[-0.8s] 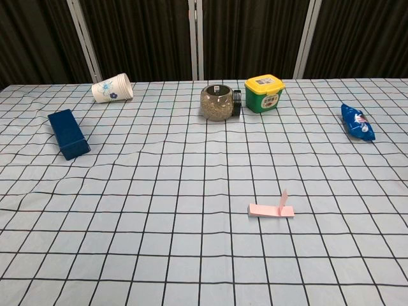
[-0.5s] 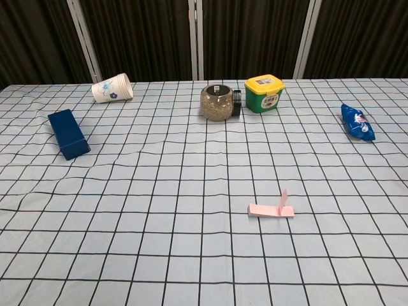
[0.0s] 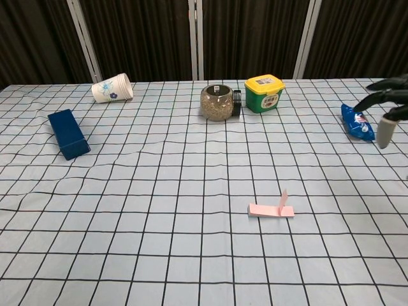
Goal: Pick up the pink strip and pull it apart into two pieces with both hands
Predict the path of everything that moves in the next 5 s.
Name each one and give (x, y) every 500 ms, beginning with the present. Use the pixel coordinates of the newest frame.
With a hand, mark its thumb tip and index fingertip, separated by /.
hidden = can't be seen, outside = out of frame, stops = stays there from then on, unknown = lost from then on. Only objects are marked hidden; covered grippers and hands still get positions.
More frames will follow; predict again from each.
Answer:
pink and blue sticky note pad: (271, 211) (271, 211) (271, 211) (271, 211) (271, 211) (271, 211) (271, 211) (270, 198) (254, 161) (216, 109) (206, 105)
pink paper strip: (283, 203) (283, 203) (283, 203) (283, 203) (283, 203) (283, 203) (285, 203) (279, 184) (258, 139) (223, 80) (212, 74)
left robot hand: outside outside outside outside outside outside outside outside outside (59, 133)/(89, 78) (122, 128)/(139, 91)
right robot hand: (407, 177)/(382, 147) (338, 196)/(318, 180) (310, 202)/(292, 193) (302, 197)/(284, 189) (297, 199)/(279, 192) (295, 203)/(279, 198) (292, 202)/(284, 201) (281, 180)/(280, 179) (259, 131)/(258, 129) (226, 75)/(225, 73) (213, 68)/(212, 65)

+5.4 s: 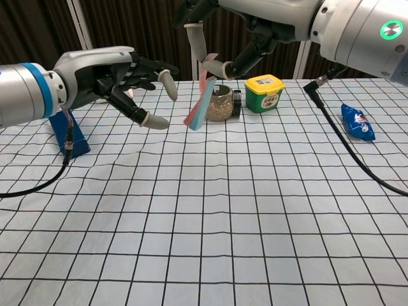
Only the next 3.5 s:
pink and blue sticky note pad: (200, 105) (201, 104) (194, 100) (190, 90) (181, 88) (140, 102) (91, 140) (64, 194)
pink paper strip: (204, 71) (204, 69) (200, 67) (205, 61) (217, 55) (264, 59) (300, 105) (296, 155)
left robot hand: (168, 124)/(175, 99) (193, 120)/(193, 103) (193, 116)/(191, 100) (194, 107)/(187, 95) (184, 104)/(176, 95) (143, 114)/(136, 107) (88, 142)/(91, 125) (27, 136)/(40, 80)
right robot hand: (203, 64)/(203, 61) (203, 62)/(202, 59) (198, 61)/(198, 58) (204, 56)/(203, 53) (223, 46)/(222, 44) (271, 50)/(269, 47) (310, 97)/(299, 89) (364, 99)/(342, 68)

